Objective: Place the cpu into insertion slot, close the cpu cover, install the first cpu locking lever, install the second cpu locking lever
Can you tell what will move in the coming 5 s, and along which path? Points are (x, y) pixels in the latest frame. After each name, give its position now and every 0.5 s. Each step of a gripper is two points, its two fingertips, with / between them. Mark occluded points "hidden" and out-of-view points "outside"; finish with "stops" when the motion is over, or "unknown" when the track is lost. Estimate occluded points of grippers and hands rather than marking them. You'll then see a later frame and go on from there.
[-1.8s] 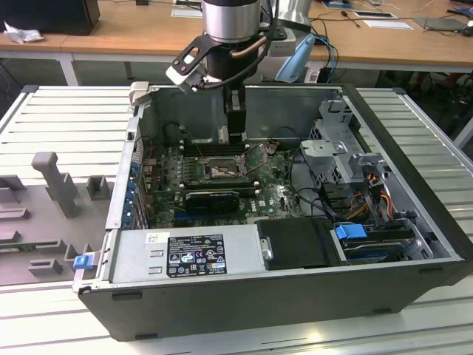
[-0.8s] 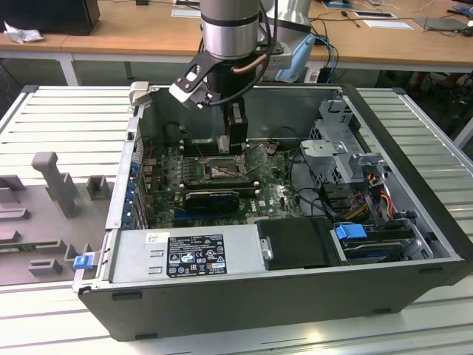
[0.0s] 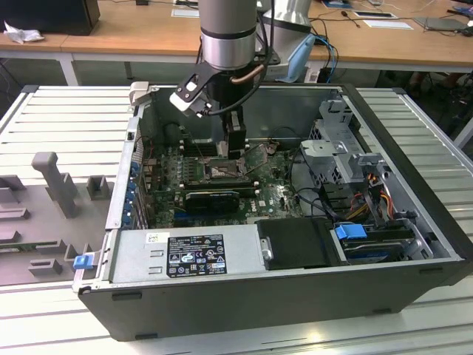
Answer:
silver square cpu: (230, 149) (230, 152) (229, 156) (229, 159) (229, 160) (228, 161) (225, 164) (223, 166) stops
gripper: (233, 160)/(230, 144) (232, 163)/(230, 148) (232, 165)/(229, 150) (231, 168)/(229, 153) (231, 170)/(228, 155) (230, 170)/(228, 155) (226, 173)/(224, 158) (225, 176)/(224, 161) stops

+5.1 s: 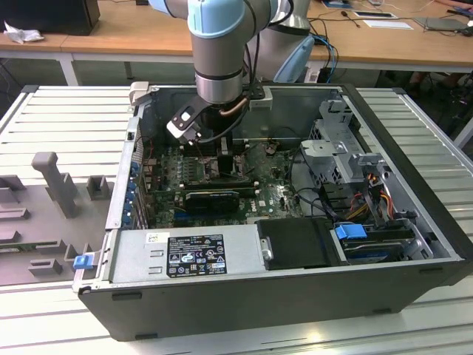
gripper: (225, 178)/(223, 161) (225, 178)/(223, 161) (225, 178)/(223, 161) (225, 176)/(223, 159) (225, 174)/(224, 156) (225, 171)/(224, 154) (225, 167)/(224, 158) (225, 163)/(225, 163) stops

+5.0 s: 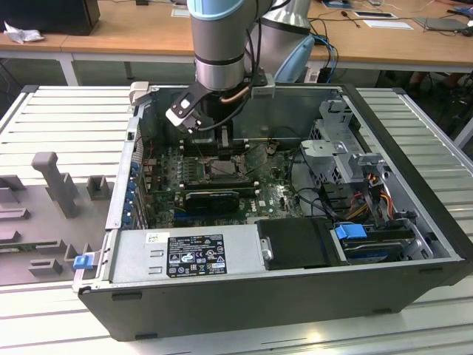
gripper: (225, 160)/(225, 160) (225, 160)/(225, 160) (226, 160)/(226, 159) (228, 160)/(228, 159) (230, 160)/(230, 159) (230, 159)/(230, 159) (230, 157)/(230, 157) (231, 152)/(231, 152) (234, 151)/(234, 151) (235, 149)/(235, 148) (239, 148)/(239, 148)

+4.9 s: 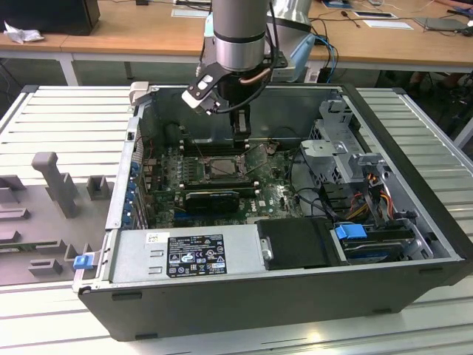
gripper: (239, 148)/(239, 148) (242, 148)/(242, 148) (244, 145)/(244, 145) (247, 145)/(247, 145) (252, 143)/(252, 143) (259, 142)/(259, 142) (263, 143)/(263, 143) (263, 145)/(263, 145) (265, 146)/(265, 146) (270, 147)/(270, 147) (274, 150)/(274, 150)

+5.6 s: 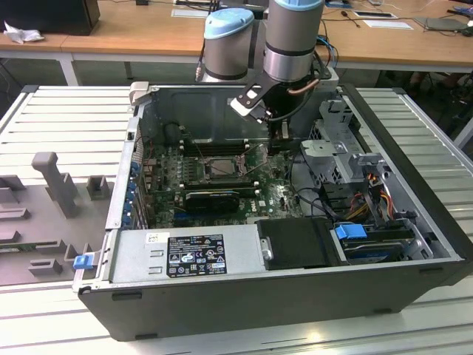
metal cpu cover: (254, 158) (254, 158) (253, 157) (251, 157) (248, 156) (245, 155) (244, 155) (243, 155) (242, 155) (240, 155) (237, 156)
gripper: (273, 154)/(273, 154) (273, 154)/(273, 154) (270, 154)/(270, 154) (268, 154)/(268, 153) (263, 154)/(263, 153) (257, 154)/(257, 153) (256, 154)/(256, 154) (255, 154)/(255, 154) (253, 154)/(253, 154) (250, 154)/(250, 154) (246, 154)/(246, 154)

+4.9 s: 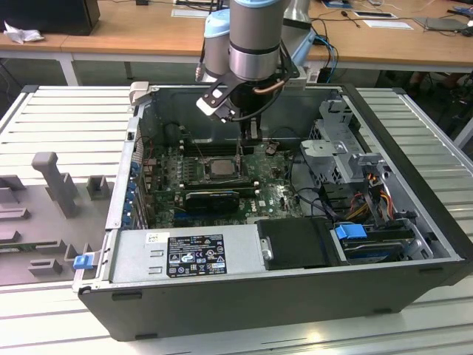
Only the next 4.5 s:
metal cpu cover: (239, 155) (229, 163) (224, 167) stops
gripper: (247, 154)/(247, 154) (244, 154)/(244, 154) (240, 155)/(240, 155) (237, 159)/(237, 159) (230, 160)/(230, 160) (226, 161)/(226, 160) (223, 161)/(223, 160) (223, 159)/(223, 159) (223, 157)/(223, 157) (223, 155)/(223, 155)

